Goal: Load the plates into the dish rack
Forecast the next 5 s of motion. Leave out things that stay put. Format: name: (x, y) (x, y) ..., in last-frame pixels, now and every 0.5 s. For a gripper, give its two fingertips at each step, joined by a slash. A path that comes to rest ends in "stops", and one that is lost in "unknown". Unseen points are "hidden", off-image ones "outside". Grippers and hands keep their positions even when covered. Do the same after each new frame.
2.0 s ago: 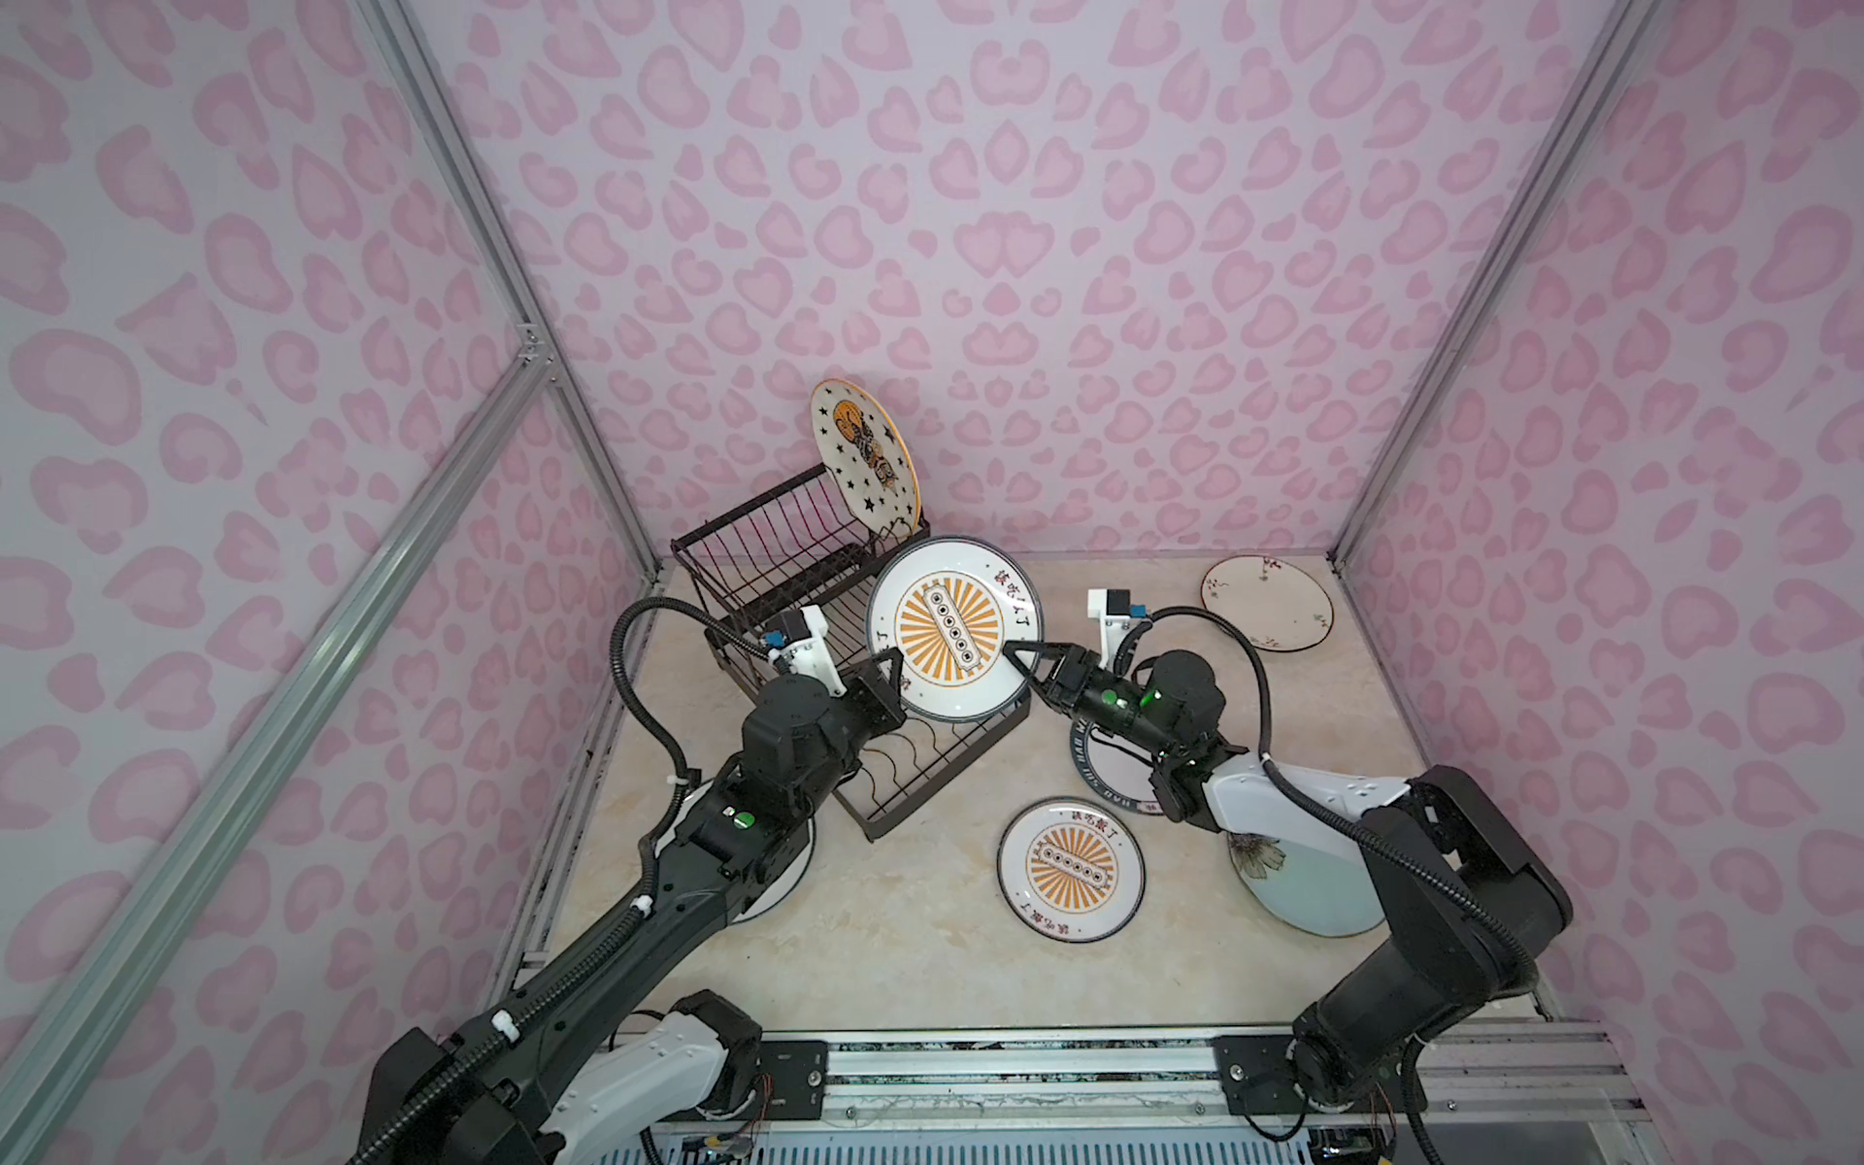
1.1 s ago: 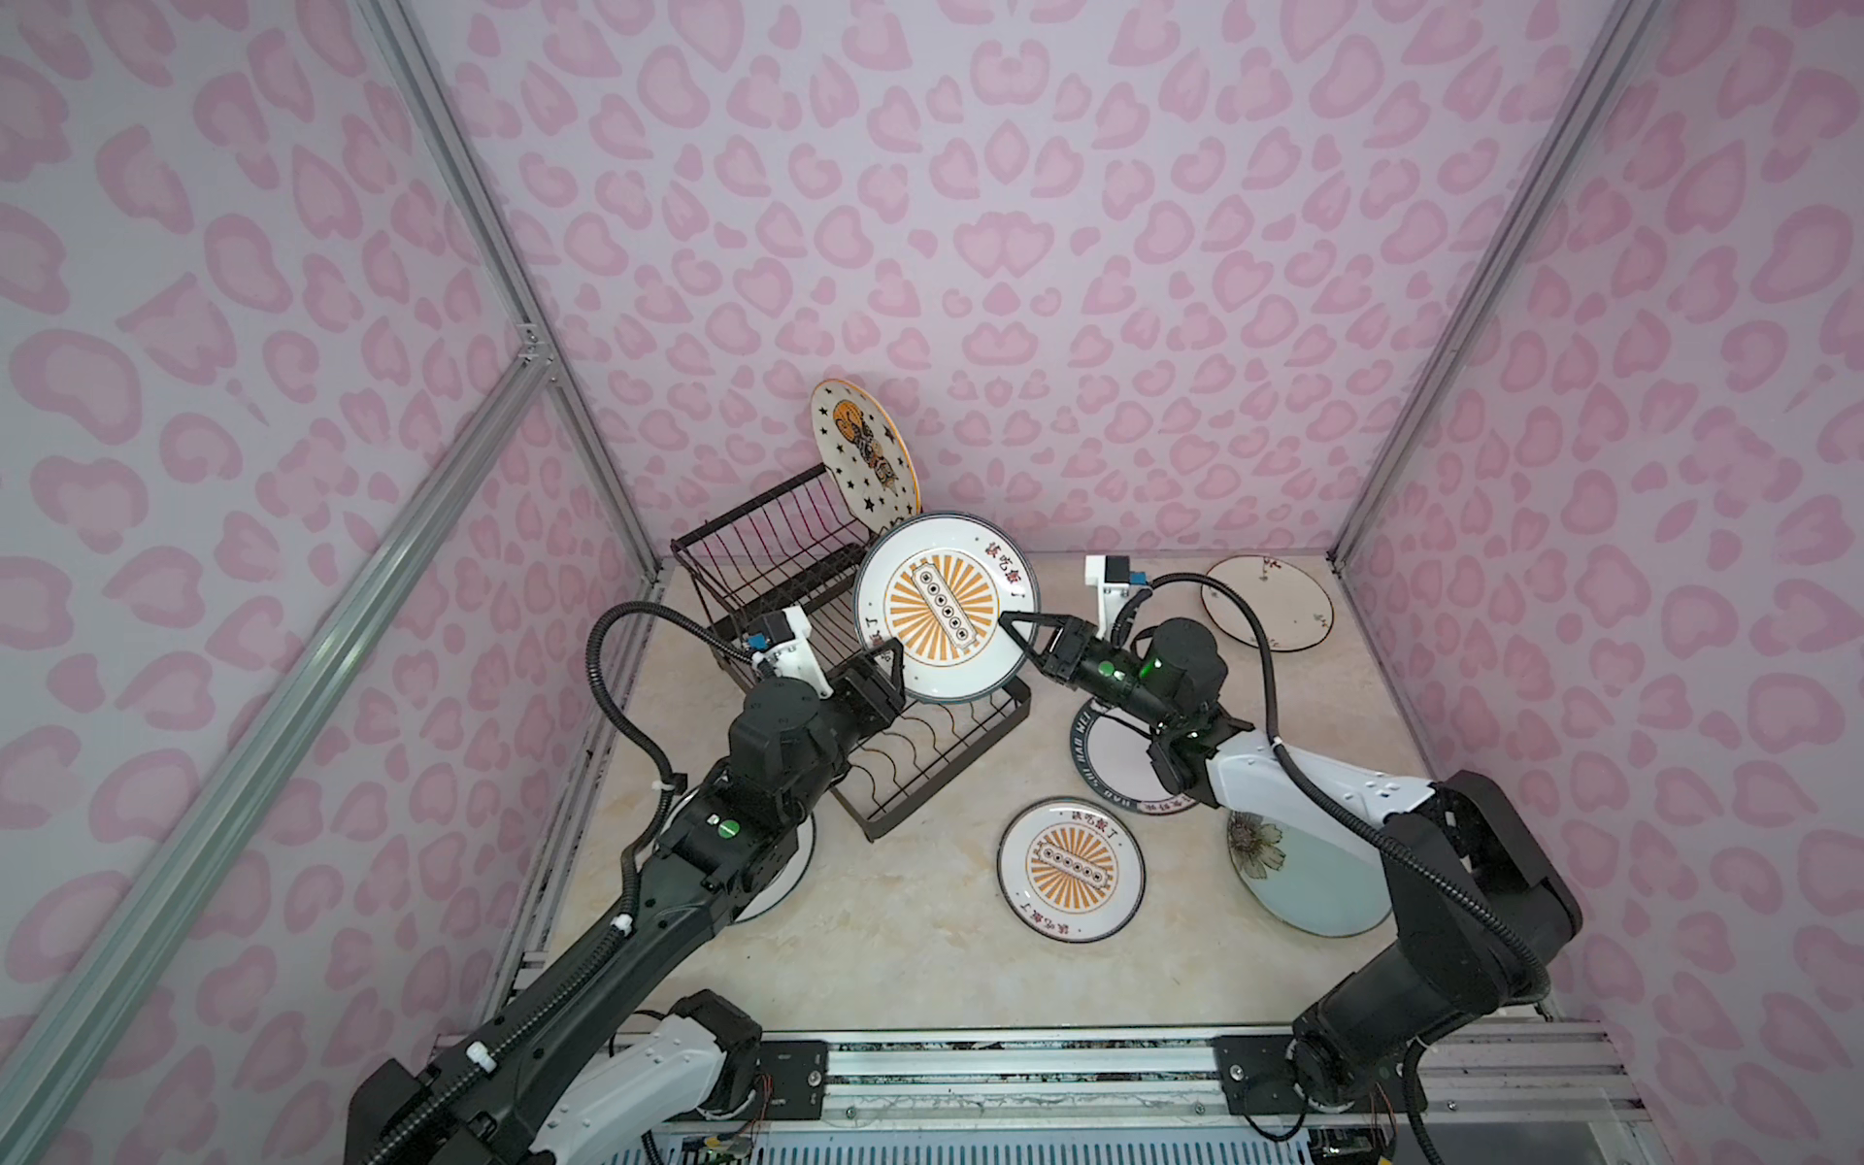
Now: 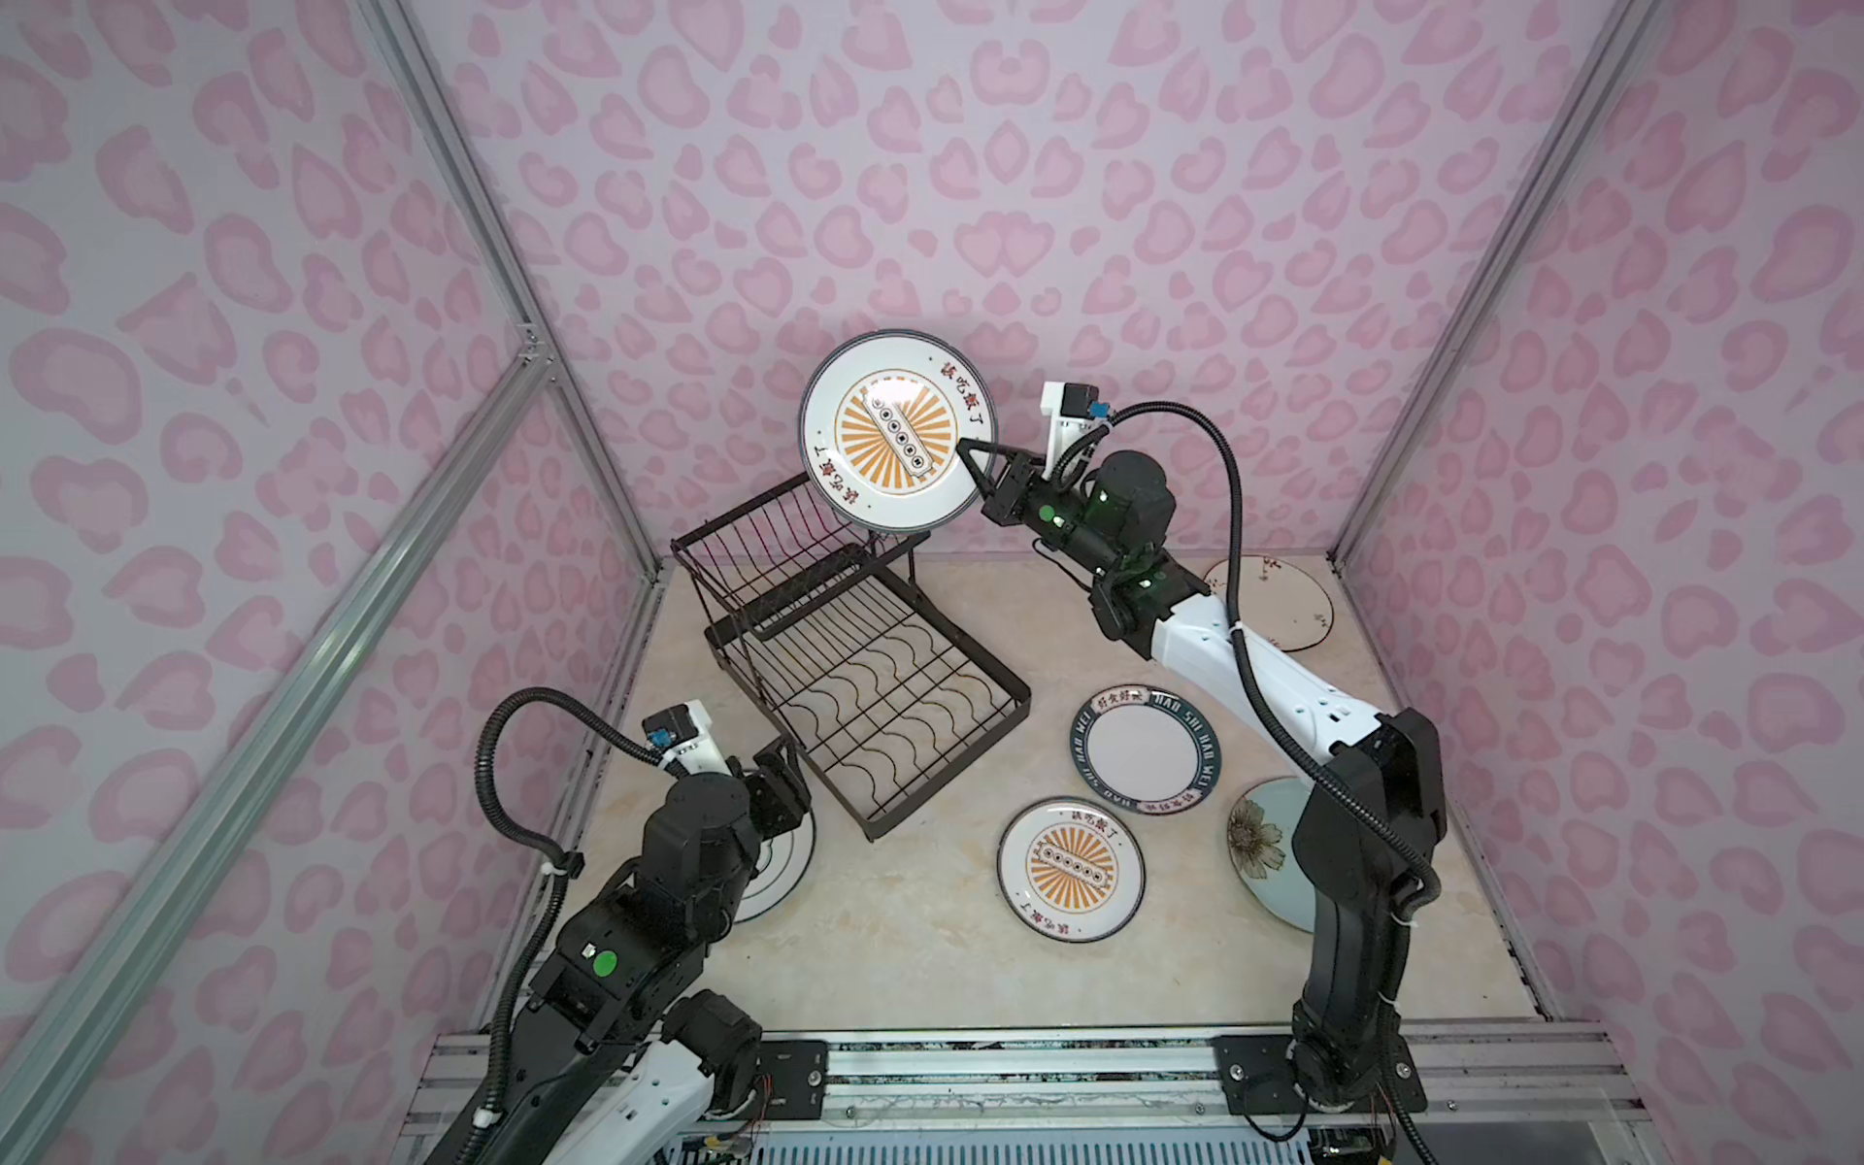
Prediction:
white plate with orange sunburst: (894, 431) (865, 414) (845, 425) (838, 449) (845, 451) (845, 457) (843, 464) stops
robot's left gripper: (740, 758)/(789, 737) (732, 765)/(782, 742) (723, 777)/(772, 753) (715, 792)/(764, 767) stops
robot's right gripper: (960, 444)/(961, 445) (929, 425)/(931, 424) (897, 434)/(898, 434) (880, 459)/(881, 458) (884, 456)/(886, 456) (881, 460)/(883, 459) (880, 467)/(881, 466) (878, 476)/(880, 475) (874, 479)/(885, 475) (870, 476)/(898, 465) (880, 458)/(912, 448)

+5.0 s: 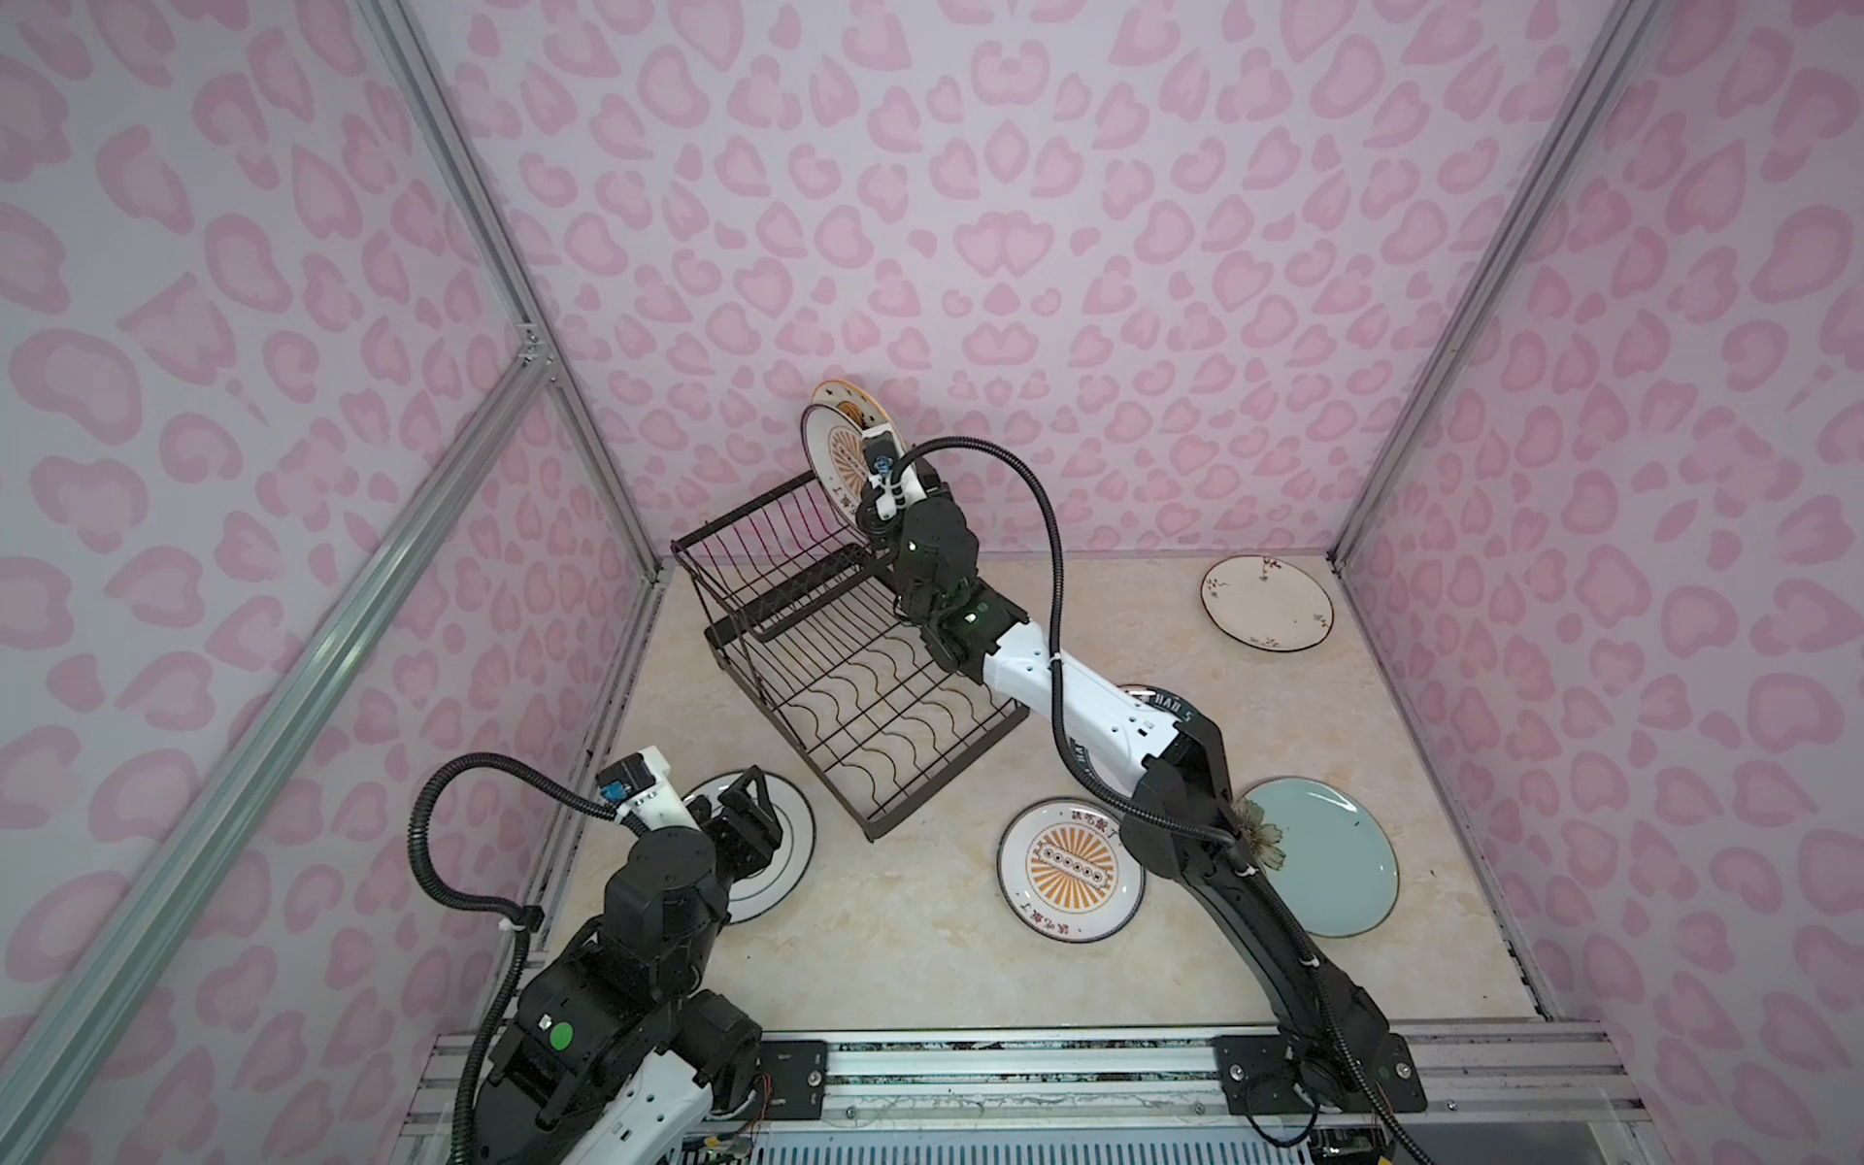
robot's left gripper: (709, 796)/(759, 770) (714, 796)/(763, 770) (732, 790)/(783, 768) (781, 754)/(832, 740) (839, 745)/(882, 734) (884, 749)/(925, 740) (933, 759)/(971, 752) (955, 763)/(992, 758) stops
robot's right gripper: (880, 458)/(912, 448) (893, 449)/(928, 440) (928, 434)/(977, 424) (1073, 462)/(1127, 458) (1176, 643)/(1221, 647) (1202, 646)/(1245, 657) (1227, 688)/(1265, 701) (1201, 720)/(1230, 731) (1196, 732)/(1215, 740) stops

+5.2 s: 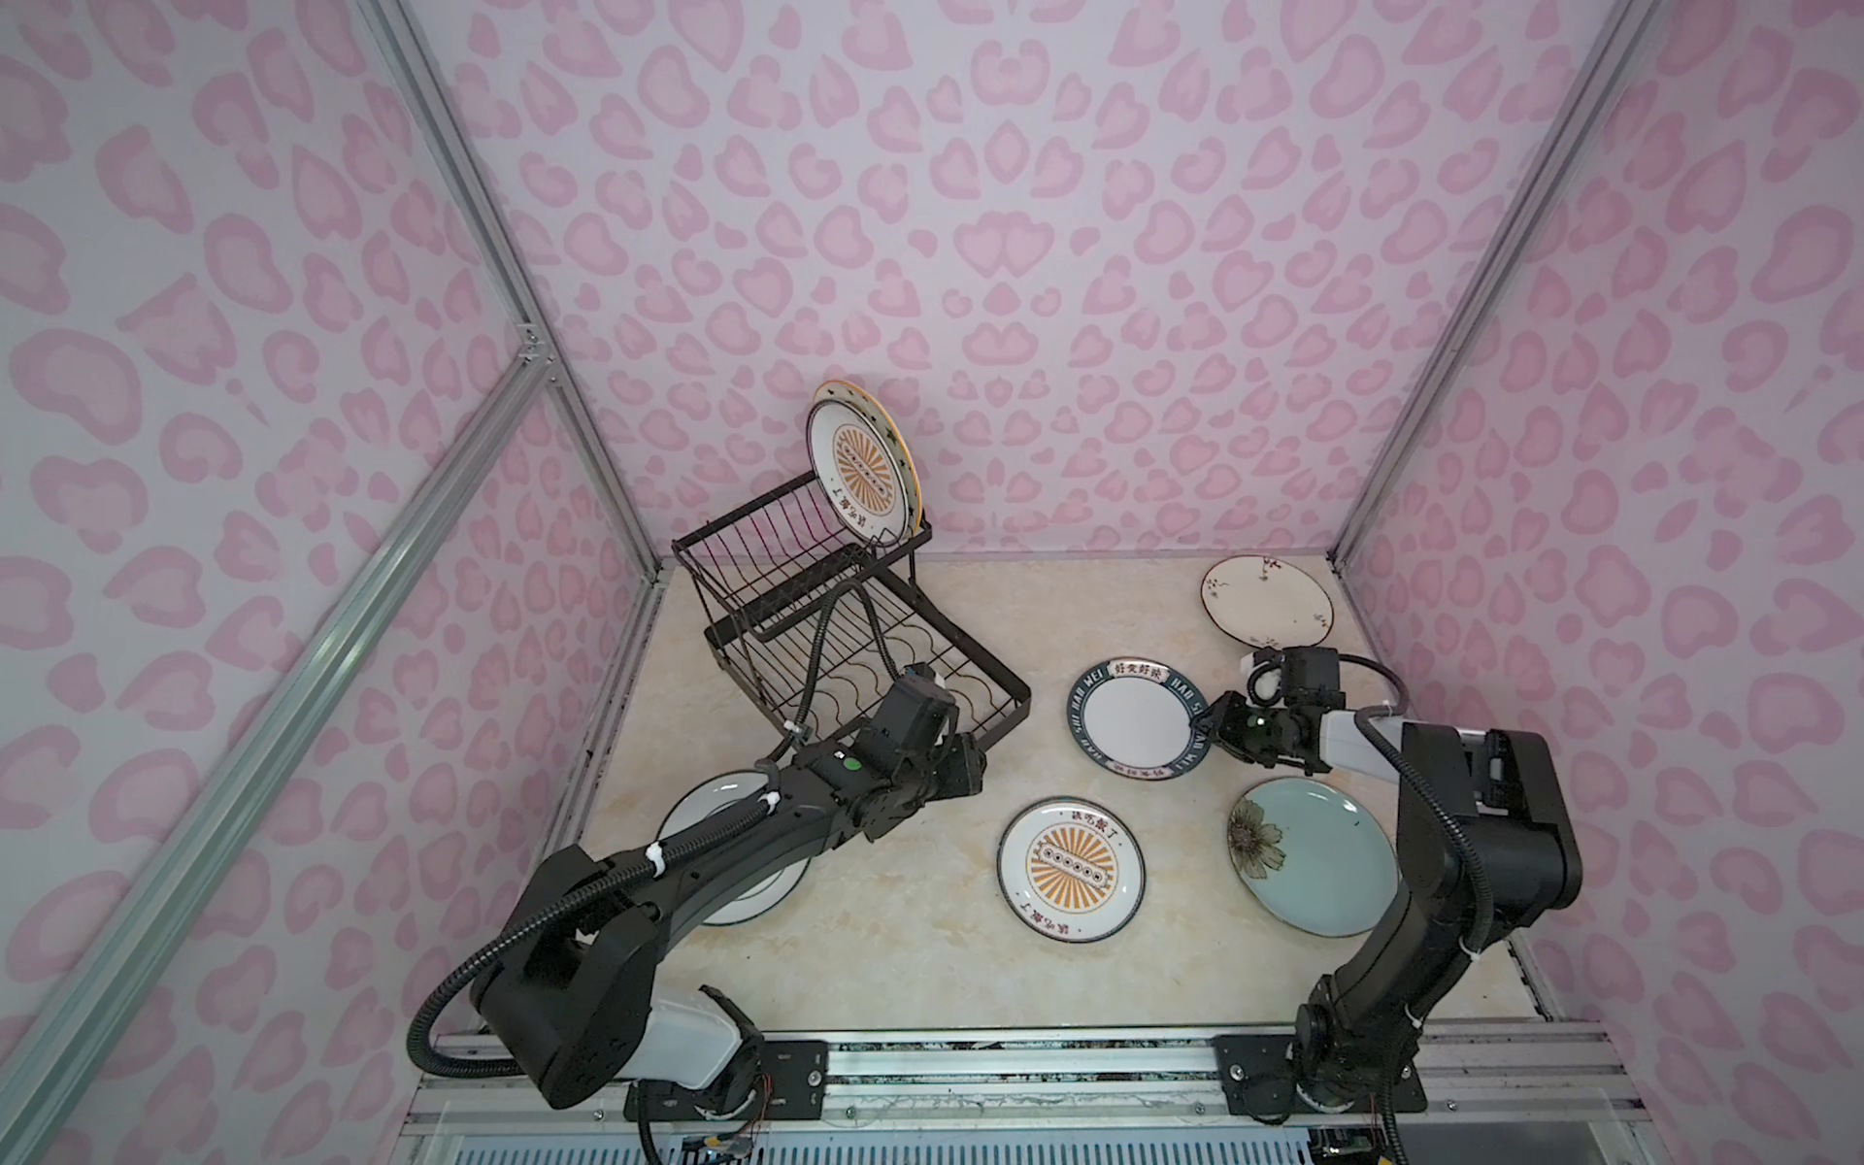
white plate with dark teal lettered rim: (1139, 719) (1132, 716) (1130, 716) (1126, 712) (1109, 689) (1069, 679) (984, 684) stops
robot's left gripper: (949, 766)/(986, 761) (950, 764)/(987, 759) (950, 764)/(987, 759) (947, 762)/(987, 757) (945, 750)/(987, 745) (920, 731)/(961, 726) (910, 728)/(948, 721) (907, 723)/(932, 719) (908, 719)/(916, 717) (917, 699)/(921, 698) (914, 702)/(917, 701)
robot's right gripper: (1192, 724)/(1206, 733) (1182, 720)/(1192, 726) (1187, 723)/(1191, 726) (1194, 718)/(1194, 719) (1204, 684)/(1204, 685) (1132, 663)/(1132, 663) (1048, 660)/(1048, 660) (1035, 662)/(1036, 662) (1034, 660)/(1034, 660) (1039, 659)/(1043, 660) (1026, 671)/(1034, 673)

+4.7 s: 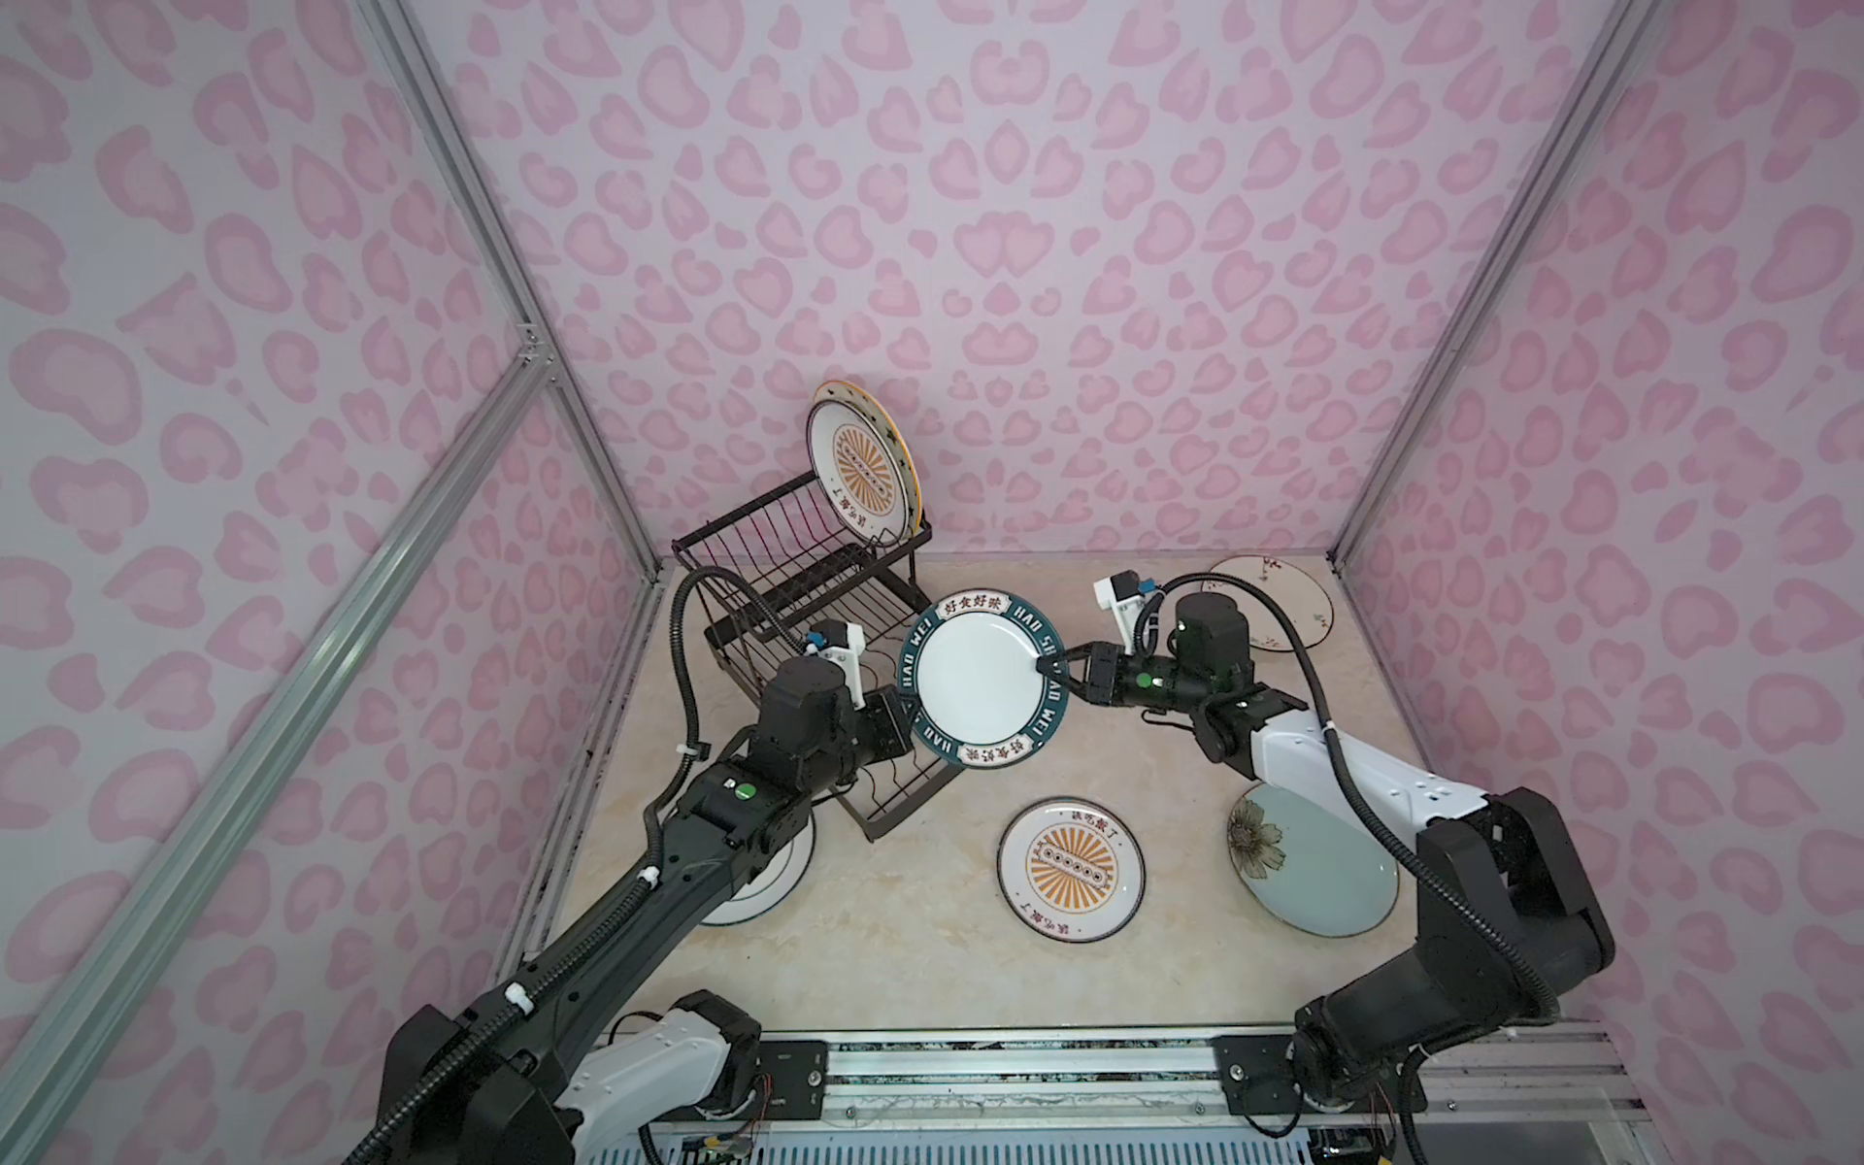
white plate with dark teal lettered rim: (982, 679) (979, 679) (972, 677) (976, 665) (983, 630) (976, 545) (912, 434) (846, 406) (824, 441) (824, 457) (823, 468)
robot's left gripper: (917, 701)/(920, 700) (913, 701)/(916, 700) (901, 699)/(909, 696) (883, 703)/(918, 693) (836, 731)/(877, 719) (812, 761)/(857, 748) (807, 764)/(852, 750) (801, 779)/(844, 763) (792, 782)/(837, 766) stops
robot's right gripper: (1037, 665)/(1044, 666) (1022, 673)/(1028, 674) (1021, 667)/(1022, 667) (1026, 663)/(1026, 663) (1040, 628)/(1041, 628) (1037, 548)/(1038, 548) (981, 444)/(984, 443) (893, 400)/(895, 399) (869, 450)/(871, 449) (865, 462)/(867, 462) (862, 476)/(864, 475)

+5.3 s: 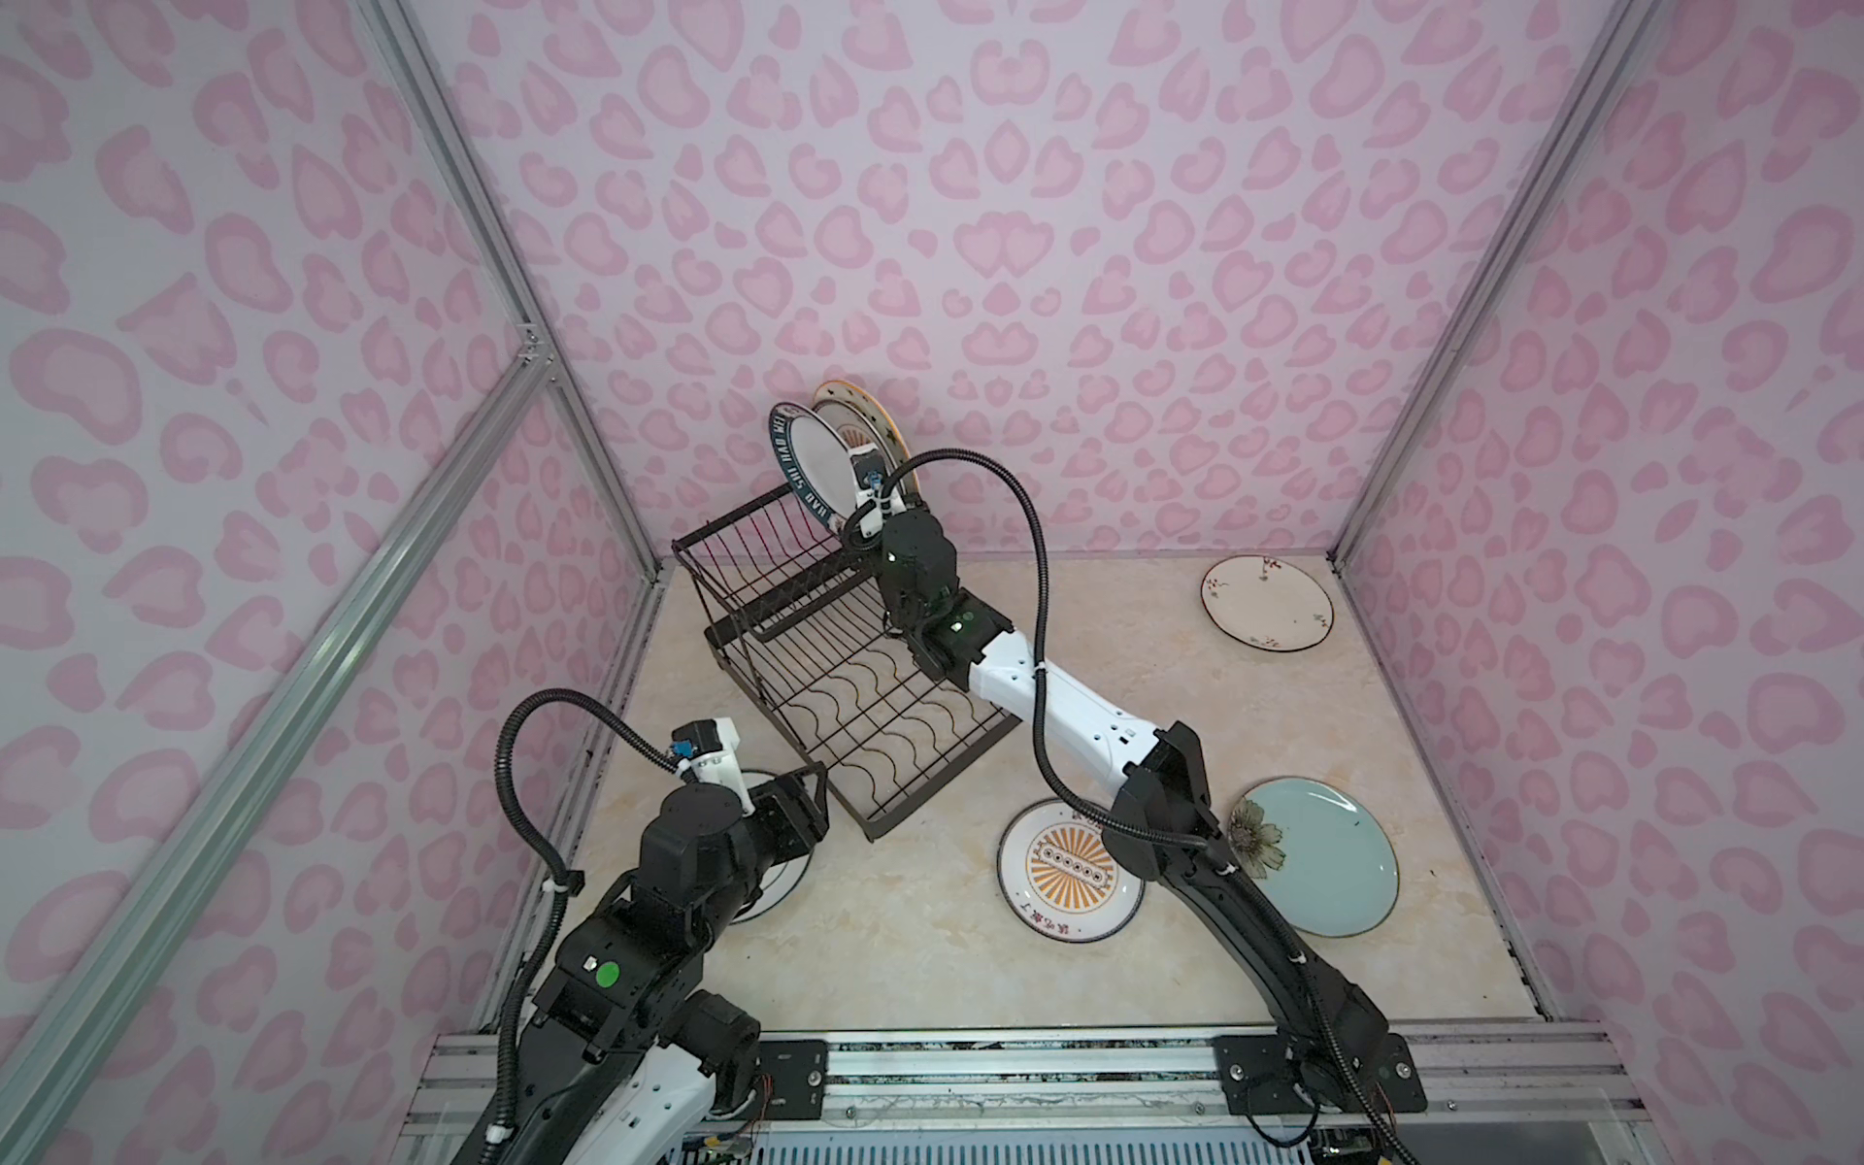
robot's left gripper: (779, 784)/(823, 767) (778, 783)/(823, 767) (777, 783)/(823, 767) (774, 788)/(820, 772) (772, 789)/(819, 773) (772, 784)/(819, 768) (797, 771)/(843, 758) (842, 764)/(883, 752) (875, 775)/(913, 764) (917, 785)/(955, 778) (928, 794)/(966, 786)
robot's right gripper: (862, 480)/(864, 479) (863, 486)/(865, 485) (862, 490)/(865, 489) (851, 491)/(880, 483) (851, 483)/(895, 471) (876, 459)/(931, 445) (1017, 468)/(1074, 455) (1132, 589)/(1174, 588) (1151, 626)/(1187, 631) (1214, 630)/(1244, 644) (1279, 661)/(1300, 685)

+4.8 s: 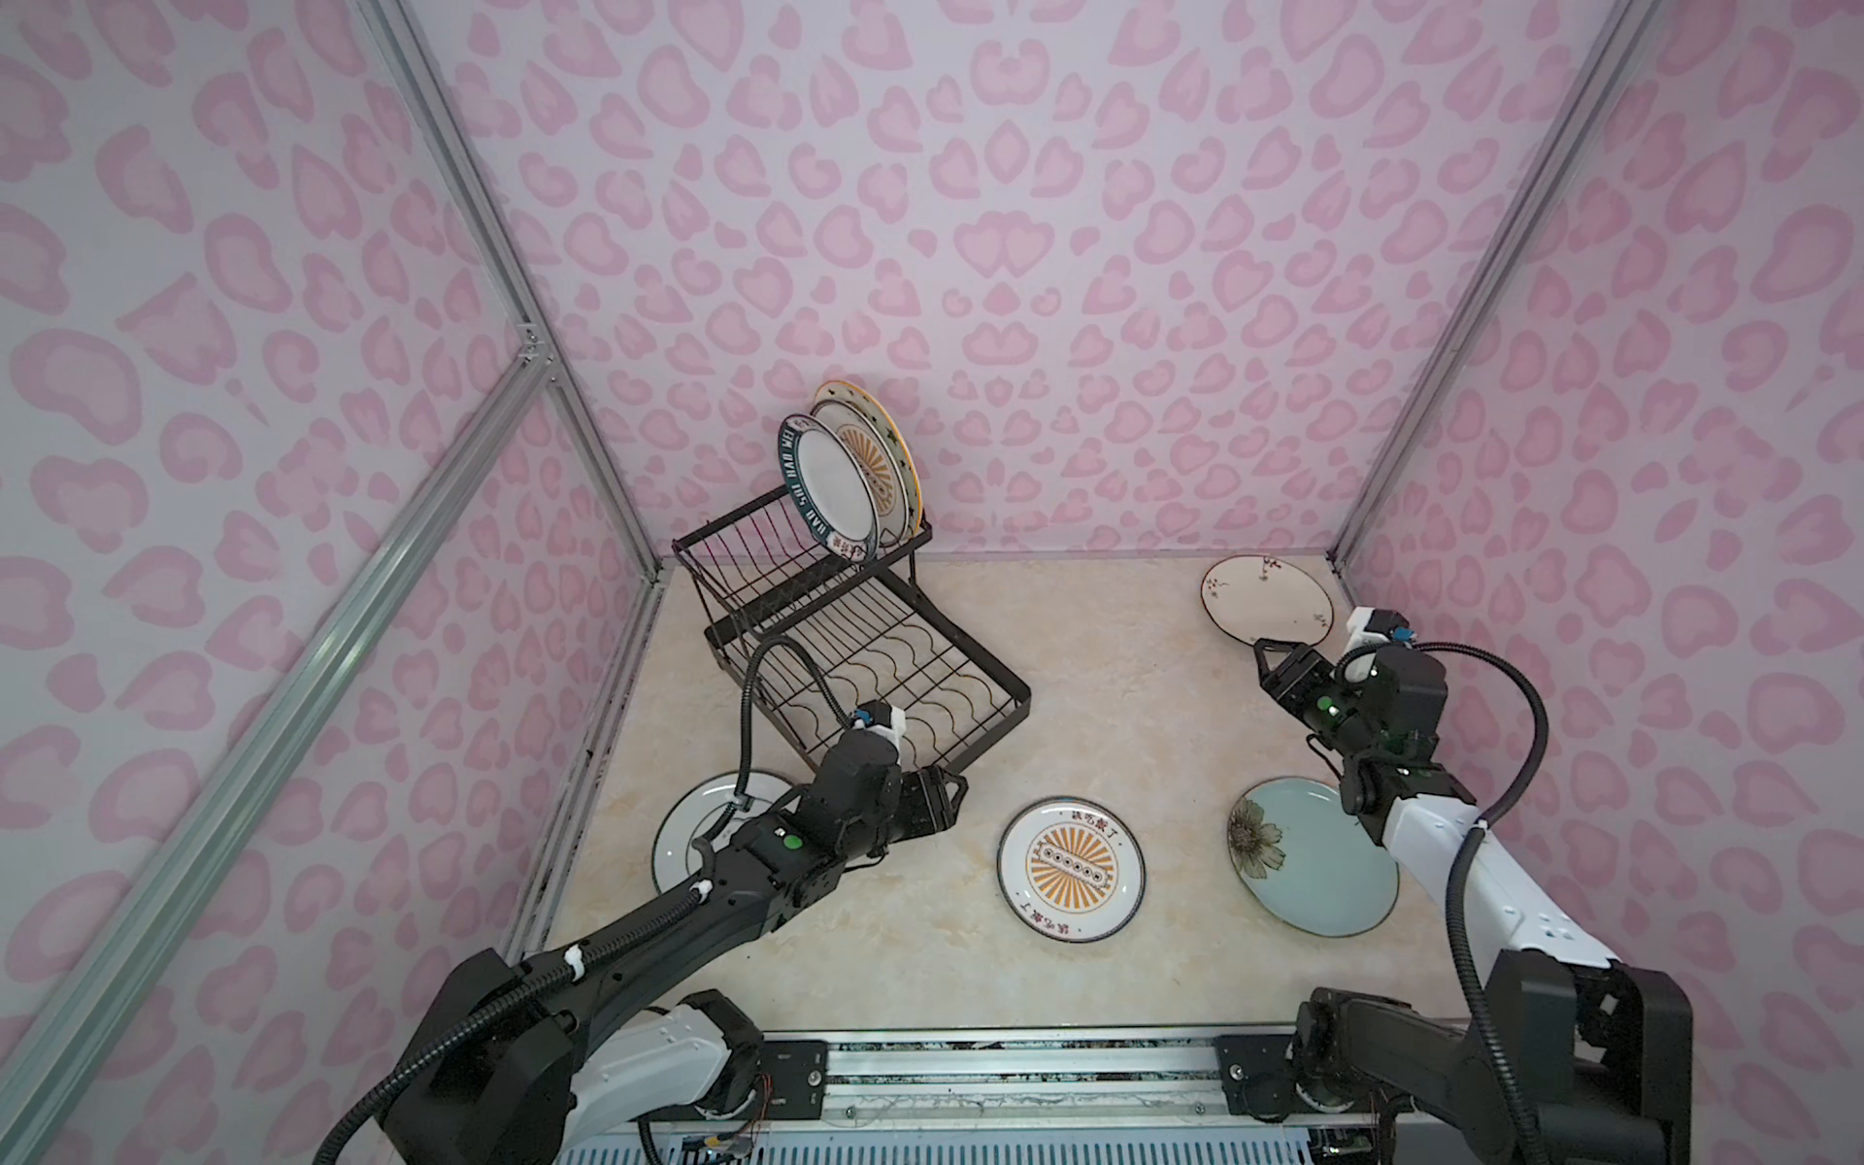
cream plate with small floral sprigs: (1267, 603) (1267, 603) (1267, 603) (1267, 603) (1267, 603) (1266, 602) (1259, 602) (1235, 612) (1165, 647) stops
robot's left gripper: (930, 794)/(966, 785) (921, 790)/(958, 781) (910, 787)/(948, 779) (906, 789)/(944, 781) (902, 789)/(940, 780) (900, 789)/(939, 780) (900, 790)/(939, 781) (895, 790)/(934, 781) (884, 788)/(923, 780) stops
robot's right gripper: (1259, 644)/(1284, 666) (1310, 652)/(1326, 678) (1322, 628)/(1330, 651) (1310, 637)/(1317, 657) (1305, 636)/(1311, 651) (1303, 637)/(1307, 645) (1300, 639)/(1302, 643) (1281, 647)/(1282, 649) (1225, 668)/(1226, 669) (1213, 675)/(1220, 682) (1205, 672)/(1208, 676)

